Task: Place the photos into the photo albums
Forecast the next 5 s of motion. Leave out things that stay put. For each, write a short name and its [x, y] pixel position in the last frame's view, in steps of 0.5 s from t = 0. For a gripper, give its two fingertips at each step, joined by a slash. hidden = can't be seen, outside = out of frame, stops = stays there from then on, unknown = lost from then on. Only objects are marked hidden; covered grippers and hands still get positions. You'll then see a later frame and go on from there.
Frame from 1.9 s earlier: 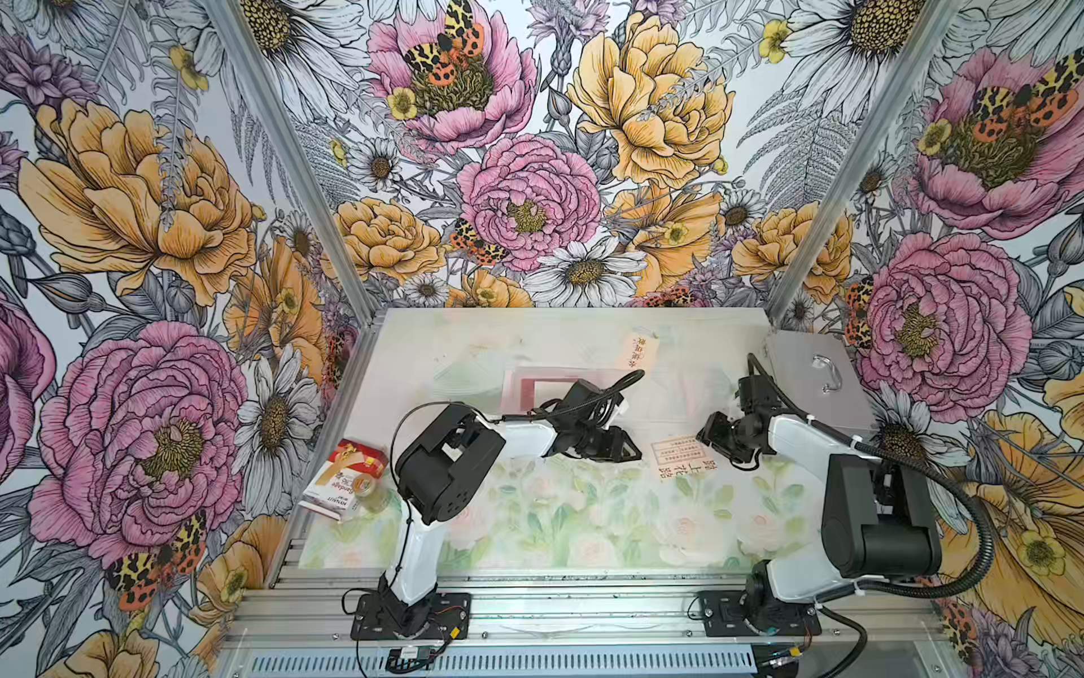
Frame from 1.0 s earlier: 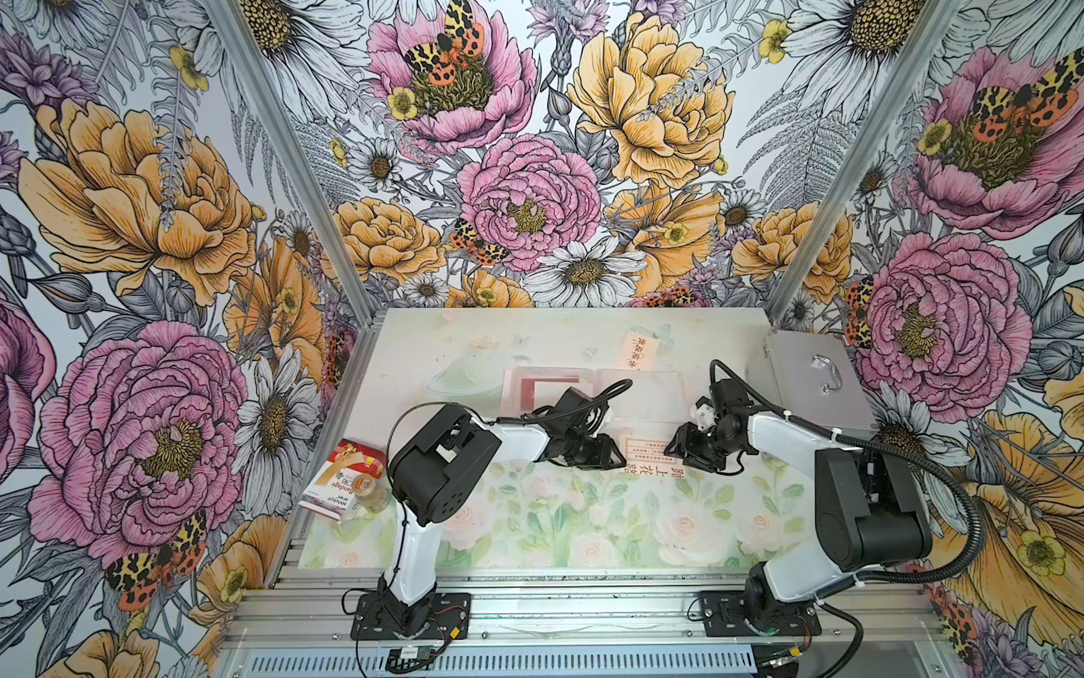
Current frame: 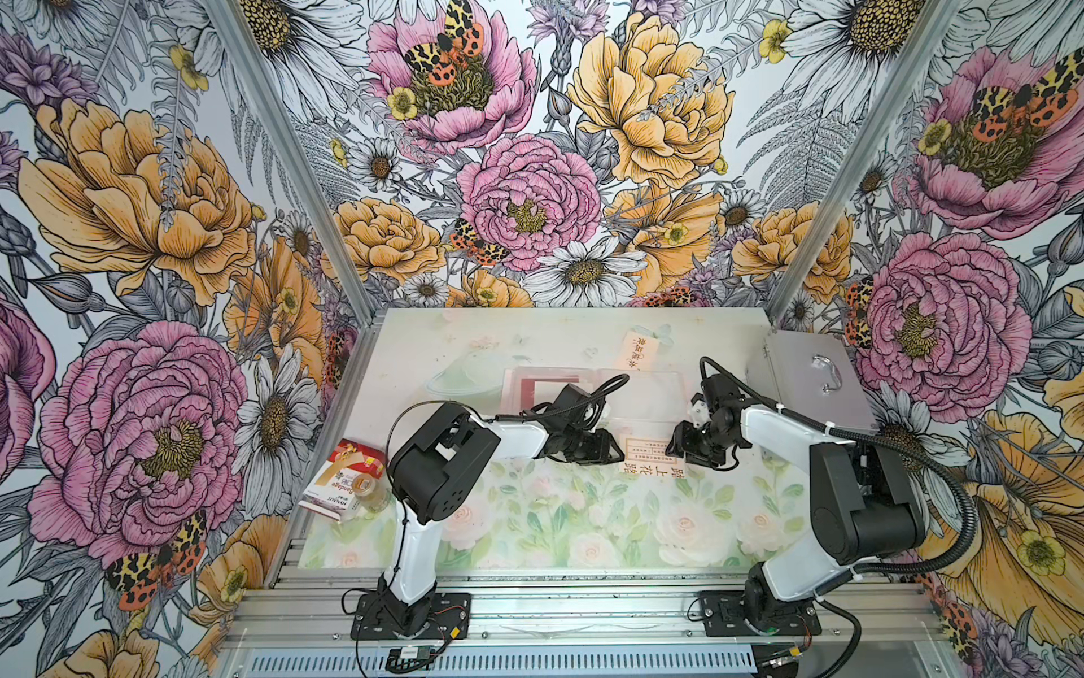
peach card with framed red text: [655, 458] [655, 458] [655, 458] [650, 456] [641, 451] [637, 448] [636, 446] [634, 439] [635, 427] [635, 417] [631, 399]
robot's left gripper: [612, 459]/[623, 458] [614, 458]/[625, 457] [614, 458]/[625, 457] [616, 458]/[627, 457] [616, 457]/[627, 457] [616, 457]/[627, 457] [616, 457]/[627, 457] [606, 453]/[617, 452] [572, 426]/[583, 423] [537, 402]/[548, 398] [511, 395]/[522, 389]
robot's right gripper: [667, 453]/[686, 460] [662, 450]/[679, 457] [671, 451]/[690, 457] [660, 451]/[678, 457] [652, 434]/[669, 441] [651, 432]/[661, 437] [655, 434]/[657, 435] [656, 434]/[656, 434] [655, 414]/[655, 414] [655, 401]/[655, 401] [654, 382]/[654, 382]

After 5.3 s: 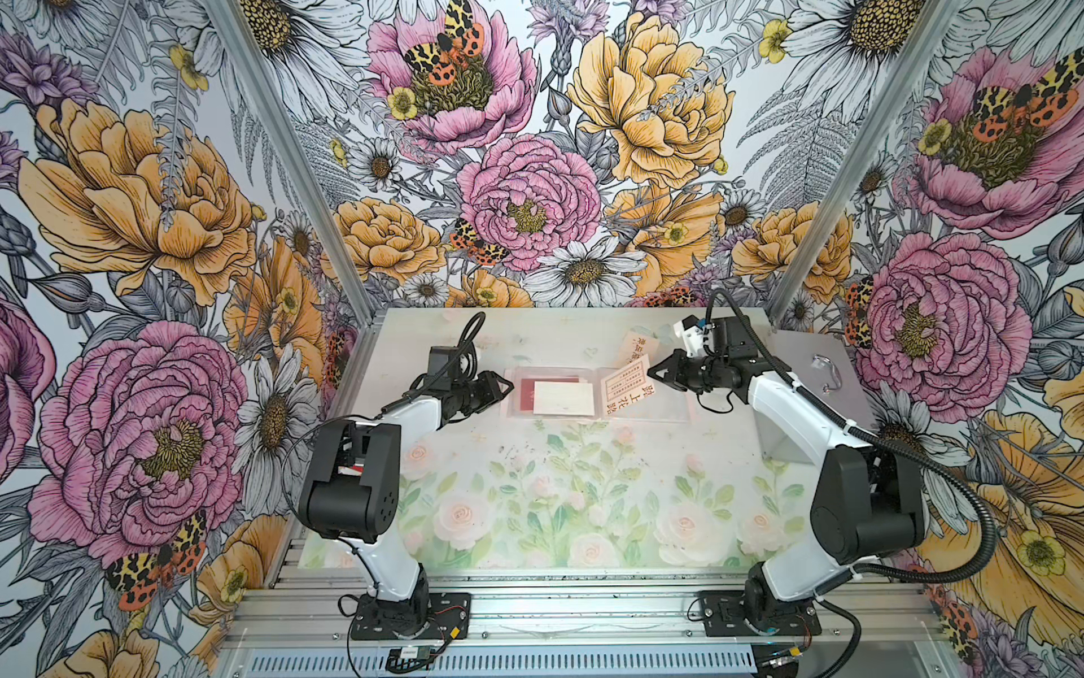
peach card with framed red text: [627, 385] [621, 380] [616, 378] [611, 388] [592, 393] [589, 393] [585, 392] [563, 386] [547, 386] [538, 392] [537, 392]
robot's left gripper: [501, 393]/[512, 386] [490, 396]/[500, 389] [491, 399]/[502, 392] [495, 401]/[506, 394] [498, 401]/[508, 393] [498, 401]/[508, 394] [498, 401]/[508, 393] [498, 401]/[509, 394] [498, 400]/[508, 393] [514, 370]/[525, 364] [576, 330]/[588, 326]
robot's right gripper: [649, 372]/[649, 372] [644, 365]/[644, 365] [636, 369]/[637, 369] [637, 383]/[637, 383] [619, 393]/[619, 393] [614, 392]/[615, 392] [614, 385]/[614, 386] [599, 380]/[599, 380] [567, 385]/[567, 385] [606, 358]/[614, 361] [629, 314]/[639, 318]

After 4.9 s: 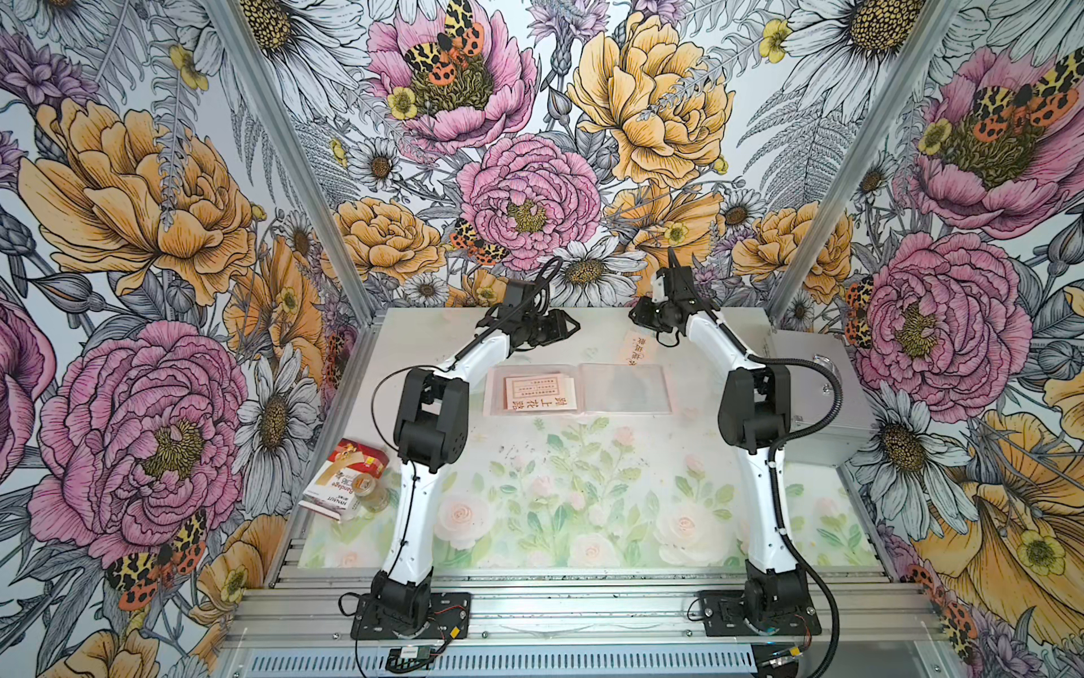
peach card with framed red text: [537, 392] [539, 392] [532, 420] [528, 431] stops
peach card with four red characters: [637, 353] [637, 353] [638, 354] [639, 355] [639, 356] [626, 369] [614, 383] [605, 393] stops
translucent pink photo album: [579, 388] [579, 388] [579, 432] [578, 446] stops
robot's left gripper: [567, 330]/[579, 326] [593, 364]/[603, 360] [594, 408]/[606, 405] [595, 379]/[606, 375] [589, 390]/[600, 385] [587, 390]/[598, 384] [573, 385]/[584, 379] [574, 400]/[587, 394] [581, 399]/[594, 392] [583, 395]/[596, 388] [573, 395]/[586, 389]
robot's right gripper: [630, 314]/[640, 317] [633, 327]/[645, 331] [631, 340]/[642, 344] [631, 328]/[643, 332] [641, 328]/[652, 333] [624, 360]/[635, 364] [630, 378]/[642, 383] [619, 363]/[631, 367] [614, 375]/[625, 379] [625, 390]/[637, 395] [637, 388]/[651, 393]

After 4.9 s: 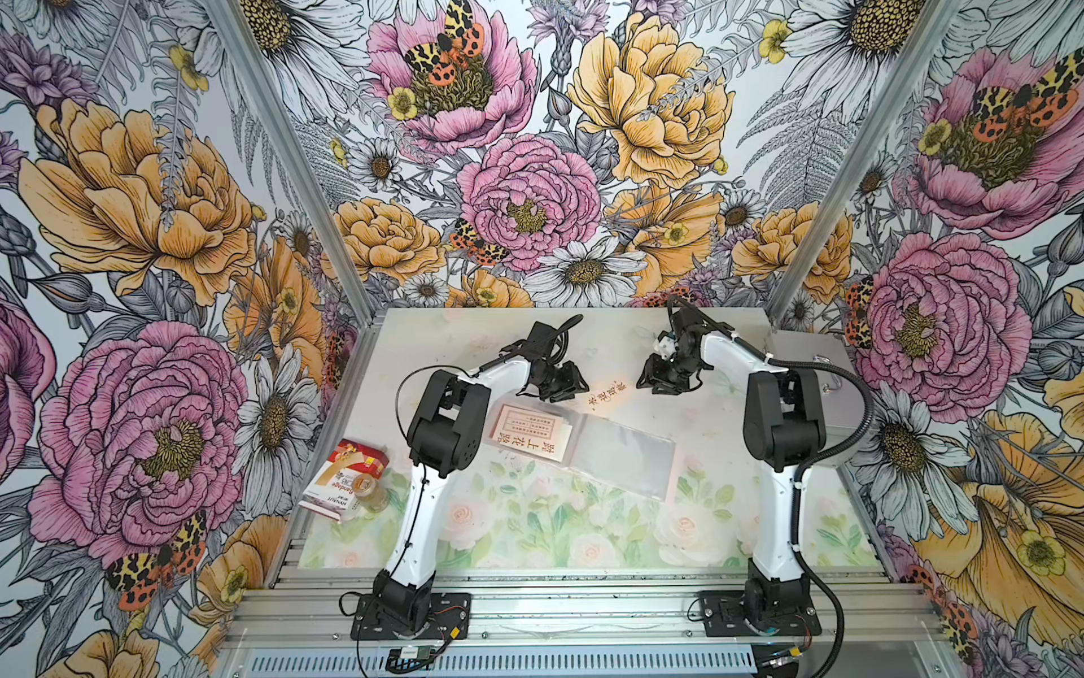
peach card with four red characters: [605, 393] [605, 393] [605, 393] [605, 393] [605, 394] [605, 396] [604, 395] [600, 385] [591, 368] stops
robot's left gripper: [574, 395]/[587, 389] [572, 394]/[585, 388] [575, 396]/[589, 390] [578, 396]/[591, 390] [580, 394]/[593, 388] [590, 390]/[604, 382] [603, 393]/[614, 386] [597, 395]/[604, 391] [577, 372]/[583, 368] [576, 375]/[582, 371] [568, 378]/[578, 370]
robot's right gripper: [638, 386]/[652, 391] [625, 384]/[639, 389] [630, 389]/[644, 394] [625, 387]/[638, 394] [613, 390]/[625, 397] [613, 390]/[624, 397] [613, 390]/[624, 397] [616, 391]/[627, 399] [627, 377]/[637, 384] [610, 362]/[618, 370] [608, 367]/[608, 367]

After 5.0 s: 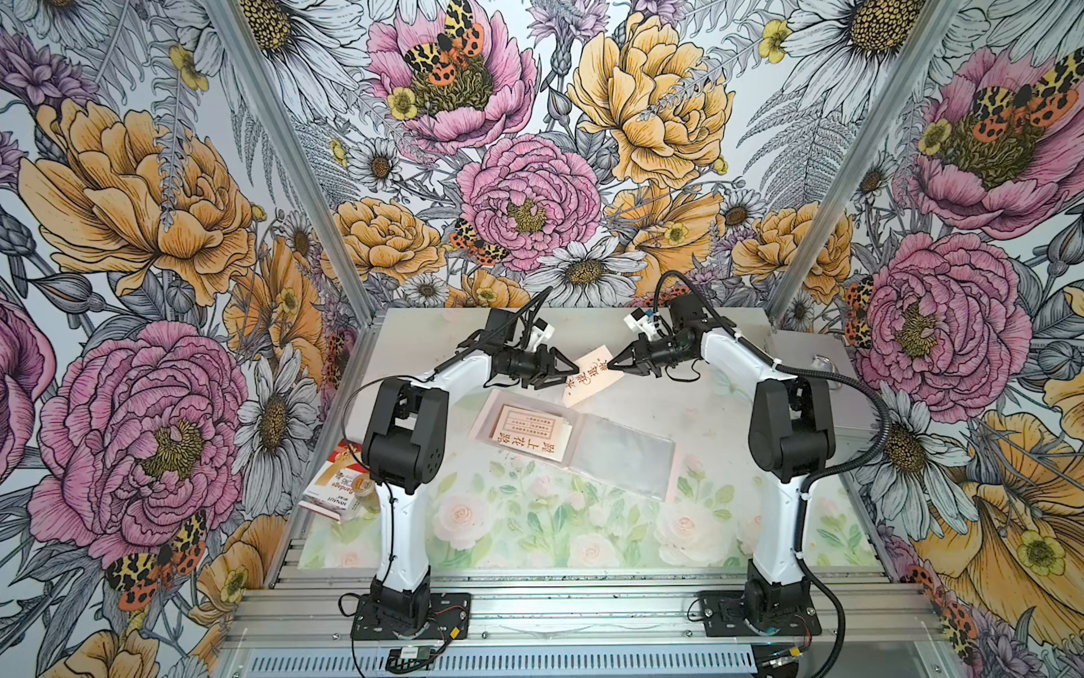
peach card with four red characters: [591, 375] [601, 351] [600, 337] [593, 324] [588, 337] [589, 340] [588, 343] [557, 389] [552, 424] [555, 428] [560, 434]
robot's left gripper: [568, 378]/[578, 370] [559, 368]/[564, 354] [578, 356]/[576, 340] [575, 351]/[572, 334] [577, 335]/[575, 326] [577, 339]/[577, 332] [573, 350]/[573, 350] [542, 383]/[543, 383] [546, 418]/[546, 418] [548, 424]/[548, 424] [554, 430]/[554, 430]
robot's right gripper: [608, 367]/[608, 367] [617, 345]/[617, 345] [611, 333]/[611, 333] [613, 319]/[613, 319] [613, 339]/[613, 339] [613, 339]/[614, 339] [612, 340]/[612, 341] [618, 371]/[623, 377] [622, 398]/[627, 402] stops

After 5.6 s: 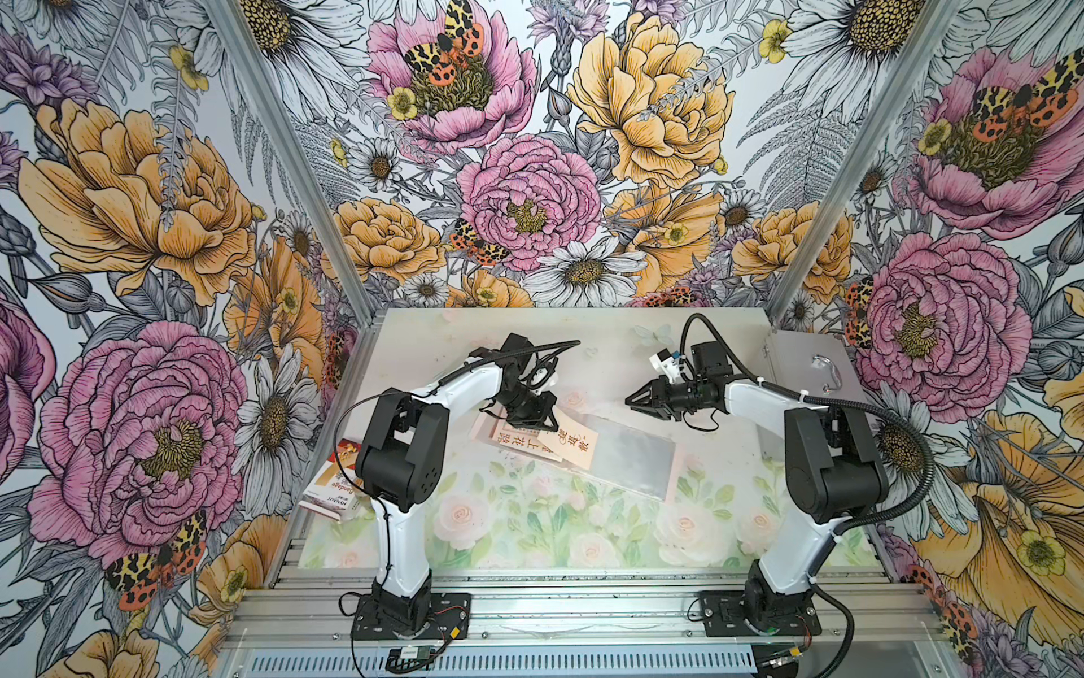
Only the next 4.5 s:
peach card with four red characters: [567, 441] [550, 425] [562, 437] [580, 446] [601, 454] [598, 453] [598, 453] [600, 451] stops
robot's left gripper: [556, 429]/[556, 429] [543, 419]/[544, 419] [552, 425]/[552, 425] [571, 441]/[572, 441] [581, 444]/[600, 445] [566, 428]/[595, 432] [481, 428]/[509, 418] [455, 433]/[477, 414] [460, 429]/[483, 411] [470, 433]/[491, 416]
robot's right gripper: [626, 402]/[631, 406] [628, 402]/[633, 407] [630, 402]/[634, 406] [631, 406]/[635, 411] [646, 416]/[652, 421] [634, 453]/[641, 455] [564, 423]/[568, 423] [574, 444]/[579, 443] [585, 470]/[590, 469] [605, 464]/[609, 464]

